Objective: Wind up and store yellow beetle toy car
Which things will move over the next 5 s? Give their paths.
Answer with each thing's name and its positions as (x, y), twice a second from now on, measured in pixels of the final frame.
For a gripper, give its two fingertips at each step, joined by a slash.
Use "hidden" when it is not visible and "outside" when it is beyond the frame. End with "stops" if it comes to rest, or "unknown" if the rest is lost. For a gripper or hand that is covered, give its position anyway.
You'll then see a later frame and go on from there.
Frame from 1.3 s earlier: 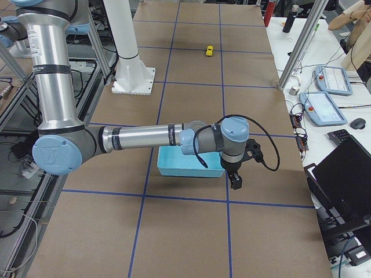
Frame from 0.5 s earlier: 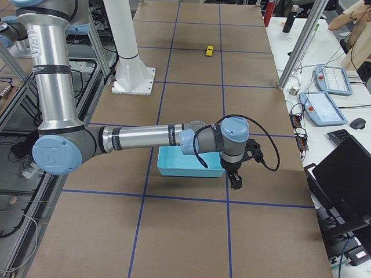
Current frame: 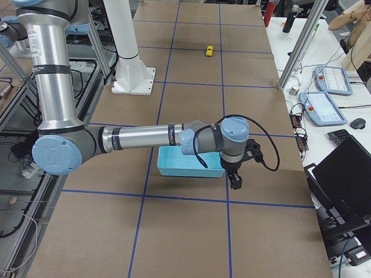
robot's left gripper: outside outside outside outside outside (212, 0)/(209, 5) (210, 15)/(204, 19) (207, 30)/(198, 33) (209, 36)/(198, 38) (212, 42)/(201, 43) (214, 44)/(203, 44)

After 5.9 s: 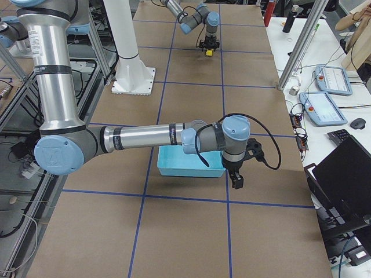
robot's left gripper: (213, 50)/(203, 50) (213, 51)/(202, 51) (213, 51)/(203, 50) (213, 51)/(204, 51) (211, 52)/(207, 52) (213, 49)/(213, 49) (215, 48)/(215, 48) (214, 49)/(214, 49) stops

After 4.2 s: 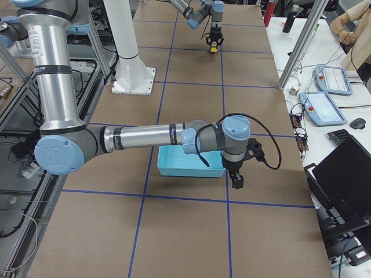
yellow beetle toy car: (214, 47) (213, 47) (212, 46) (212, 45) (213, 43) (212, 41) (212, 39) (212, 38) (211, 41) (212, 63) (212, 84)
robot's left gripper: (213, 50)/(213, 50) (213, 49)/(212, 49) (212, 48)/(212, 48) (211, 47)/(211, 47) (212, 45)/(212, 45) (211, 44)/(211, 44) (212, 41)/(212, 41) (211, 39)/(211, 39) (216, 36)/(206, 35) stops

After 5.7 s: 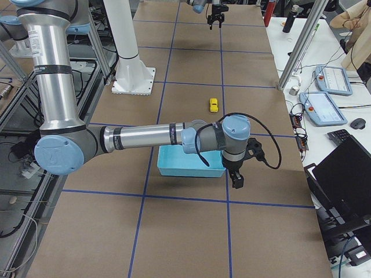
robot's left gripper: (219, 28)/(211, 29) (221, 19)/(216, 22) (221, 7)/(220, 11) outside/(218, 0) outside outside stops
robot's right gripper: (226, 168)/(235, 186) (228, 164)/(237, 182) (230, 147)/(243, 160) (235, 123)/(249, 133) (227, 106)/(241, 113) (214, 101)/(228, 107) (205, 95)/(218, 99) (203, 96)/(217, 98) (206, 103)/(219, 106) (206, 103)/(219, 105) (209, 101)/(223, 102)

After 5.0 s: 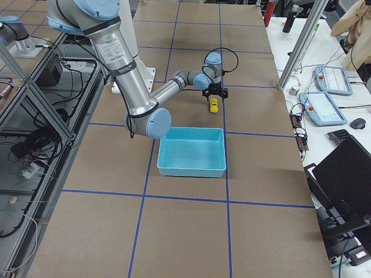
yellow beetle toy car: (214, 105) (214, 105) (214, 106) (205, 114) (197, 122) (190, 131) (190, 141) (189, 152) (189, 159) stops
robot's right gripper: (209, 101)/(223, 102) (210, 106)/(223, 107) (210, 106)/(220, 106) (210, 102)/(217, 104) (197, 112)/(205, 114) (187, 131)/(196, 132) (188, 147)/(197, 148) (188, 152)/(196, 153) (184, 150)/(200, 152) (189, 151)/(206, 156) (188, 178)/(201, 194)

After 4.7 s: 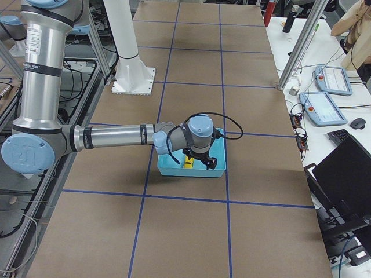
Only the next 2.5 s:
robot's right gripper: (191, 160)/(207, 170) (185, 190)/(192, 212) (188, 199)/(185, 222) (187, 204)/(182, 227) (186, 208)/(181, 231) (192, 204)/(188, 227)

